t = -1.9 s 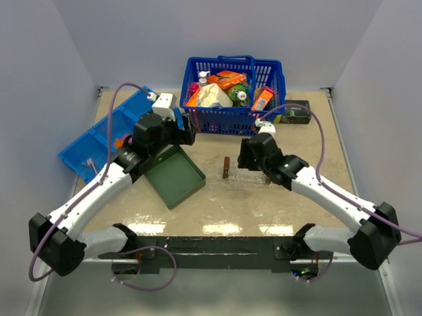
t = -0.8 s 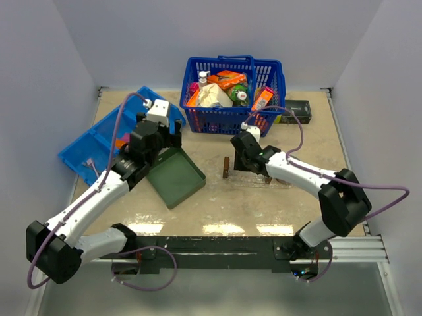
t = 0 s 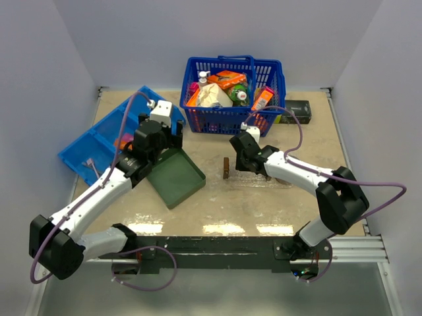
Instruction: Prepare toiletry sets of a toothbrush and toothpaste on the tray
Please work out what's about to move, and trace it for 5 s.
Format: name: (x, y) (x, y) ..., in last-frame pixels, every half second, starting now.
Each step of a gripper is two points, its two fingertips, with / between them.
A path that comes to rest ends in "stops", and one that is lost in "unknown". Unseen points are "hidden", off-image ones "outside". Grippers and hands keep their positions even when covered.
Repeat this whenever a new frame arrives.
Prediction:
robot's left gripper: (156, 126)/(180, 131) (156, 127)/(180, 131) (156, 127)/(180, 132) (156, 127)/(180, 132) (156, 128)/(180, 132) (156, 128)/(180, 132) (156, 126)/(180, 131) (135, 130)/(158, 128) (121, 135)/(138, 125) (128, 133)/(131, 130) (131, 140)/(135, 135)
robot's right gripper: (240, 165)/(244, 165) (242, 164)/(245, 165) (243, 164)/(247, 165) (244, 164)/(248, 165) (244, 164)/(248, 164) (243, 162)/(250, 162) (248, 145)/(259, 147) (269, 137)/(282, 140) (273, 133)/(286, 135) (275, 132)/(288, 134) (275, 131)/(289, 133)

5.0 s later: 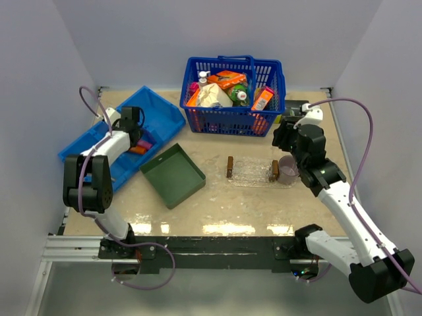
orange toothpaste tube: (131, 147) (131, 147) (131, 147) (130, 146) (129, 142) hidden (142, 121) (186, 127) (202, 135) (203, 137) (208, 137)
robot's left gripper: (131, 140)/(135, 135) (129, 150)/(133, 145) (131, 151)/(134, 145) (132, 148)/(133, 147) (128, 145)/(129, 144) (128, 136)/(129, 135) (133, 129)/(134, 128) (182, 131)/(183, 132) (197, 143)/(198, 144) (197, 143)/(198, 144) (192, 135)/(208, 150)
robot's right gripper: (275, 131)/(289, 133) (275, 131)/(289, 133) (275, 132)/(289, 134) (275, 132)/(289, 134) (275, 132)/(289, 134) (276, 133)/(290, 135) (265, 126)/(278, 126) (224, 122)/(237, 120) (207, 117)/(218, 117) (206, 121)/(208, 121) (210, 123)/(210, 123)

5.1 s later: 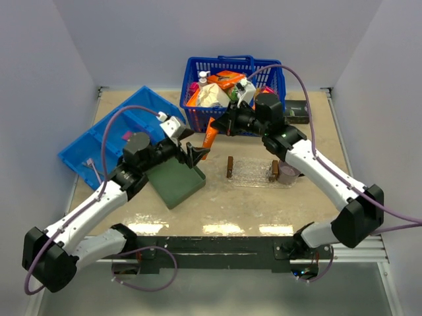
orange toothpaste tube: (209, 138) (210, 146) (209, 148) (223, 144) (255, 141) (273, 152) (270, 154) (268, 155) (267, 156) stops
robot's left gripper: (195, 131)/(209, 148) (210, 143)/(214, 160) (215, 158)/(215, 162) (212, 147)/(216, 163) (178, 118)/(196, 132) (171, 120)/(191, 132) stops
robot's right gripper: (212, 124)/(212, 124) (209, 133)/(209, 133) (209, 134)/(209, 134) (218, 129)/(219, 129) (269, 127)/(269, 127) (277, 140)/(277, 140) (274, 143)/(275, 143) (272, 143)/(272, 143) (271, 145)/(271, 145) stops

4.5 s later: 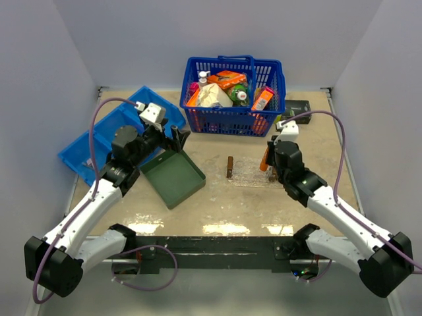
robot's left gripper: (168, 120)/(189, 131) (168, 120)/(189, 131) (168, 120)/(189, 131) (168, 120)/(189, 131) (168, 120)/(189, 131) (168, 120)/(189, 131) (166, 122)/(185, 131) (154, 136)/(175, 136) (129, 140)/(143, 128) (130, 144)/(138, 135) (129, 148)/(136, 139)
robot's right gripper: (270, 146)/(270, 146) (270, 148)/(270, 148) (270, 149)/(270, 149) (269, 149)/(269, 149) (268, 150)/(271, 150) (264, 150)/(274, 149) (254, 139)/(272, 139) (245, 134)/(260, 130) stops

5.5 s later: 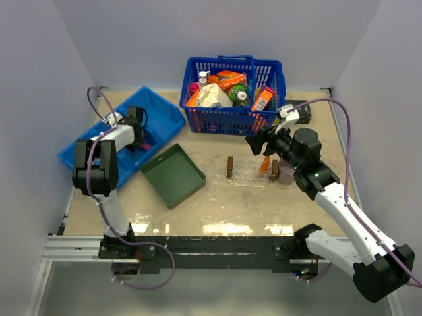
pink toothpaste tube: (137, 142) (136, 143) (134, 141) (132, 138) hidden (165, 133) (191, 132) (197, 136) (202, 141) (207, 144) (209, 144)
robot's left gripper: (132, 148)/(139, 140) (134, 146)/(137, 141) (130, 143)/(133, 139) (127, 135)/(131, 132) (131, 131)/(136, 129) (161, 128)/(166, 127) (193, 137)/(198, 140) (201, 143)/(206, 146) (203, 144)/(207, 148) (201, 145)/(208, 149) (198, 138)/(216, 154)
robot's right gripper: (247, 137)/(261, 132) (246, 137)/(261, 132) (246, 137)/(261, 132) (246, 137)/(261, 132) (246, 135)/(261, 130) (233, 130)/(246, 125) (211, 133)/(222, 130) (208, 129)/(218, 128) (208, 129)/(212, 128) (208, 130)/(208, 130) (209, 132)/(209, 132)

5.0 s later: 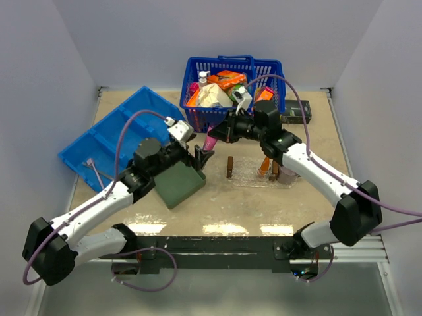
pink toothpaste tube: (209, 144) (211, 152) (210, 156) (215, 152) (237, 139) (251, 150) (254, 154) (254, 155) stops
robot's left gripper: (197, 135)/(214, 151) (214, 141)/(221, 161) (219, 154)/(220, 161) (217, 147)/(222, 167) (182, 120)/(200, 133) (169, 116)/(191, 125) (166, 115)/(188, 123) (161, 115)/(184, 122) stops
robot's right gripper: (209, 133)/(209, 133) (210, 136)/(210, 136) (210, 140)/(210, 140) (212, 137)/(212, 137) (244, 124)/(244, 124) (255, 137)/(255, 137) (257, 142)/(257, 142) stops

